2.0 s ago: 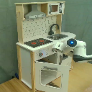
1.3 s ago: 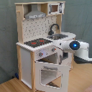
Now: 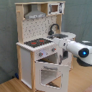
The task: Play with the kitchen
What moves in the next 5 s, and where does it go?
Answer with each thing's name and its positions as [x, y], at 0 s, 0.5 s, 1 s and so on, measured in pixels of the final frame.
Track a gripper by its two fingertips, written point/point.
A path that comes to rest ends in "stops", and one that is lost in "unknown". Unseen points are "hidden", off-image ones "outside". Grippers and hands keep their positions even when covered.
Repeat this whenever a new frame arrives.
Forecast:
gripper: [57, 39]/[64, 42] [56, 42]/[62, 45] [55, 45]/[61, 48] [55, 49]/[60, 53] [56, 54]/[60, 59] [57, 60]/[61, 64] [57, 63]/[60, 69] [58, 67]/[61, 73] [59, 71]/[62, 77] [61, 69]/[62, 76] [62, 66]/[63, 74]

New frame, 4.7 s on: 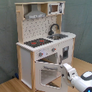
white oven door with window: [51, 78] [51, 77] [51, 75] [51, 74] [50, 73] [50, 73] [49, 72] [48, 71] [48, 71] [46, 70] [46, 70]
gripper: [61, 67]/[62, 75] [63, 65]/[64, 72] [63, 60]/[64, 68] [61, 58]/[62, 65] [59, 59]/[60, 66] [58, 63]/[60, 69] [56, 62]/[58, 68] [54, 61]/[55, 67] [55, 61]/[56, 68] [55, 55]/[55, 62] [54, 52]/[54, 59]

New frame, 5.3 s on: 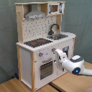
gripper: [54, 53]/[54, 60] [52, 52]/[53, 59] [51, 51]/[53, 57] [48, 52]/[51, 56] [46, 52]/[49, 56] [43, 53]/[47, 57] [41, 53]/[44, 57] [39, 52]/[42, 57] [40, 55]/[40, 55] stops

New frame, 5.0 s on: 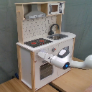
gripper: [40, 54]/[40, 54] [40, 54]/[40, 54] [40, 54]/[40, 54] [40, 54]/[40, 54] [40, 54]/[40, 54] [40, 54]/[40, 54] [40, 54]/[40, 54] [38, 55]/[44, 51] [38, 54]/[45, 52] [41, 54]/[47, 52] [45, 55]/[51, 53]

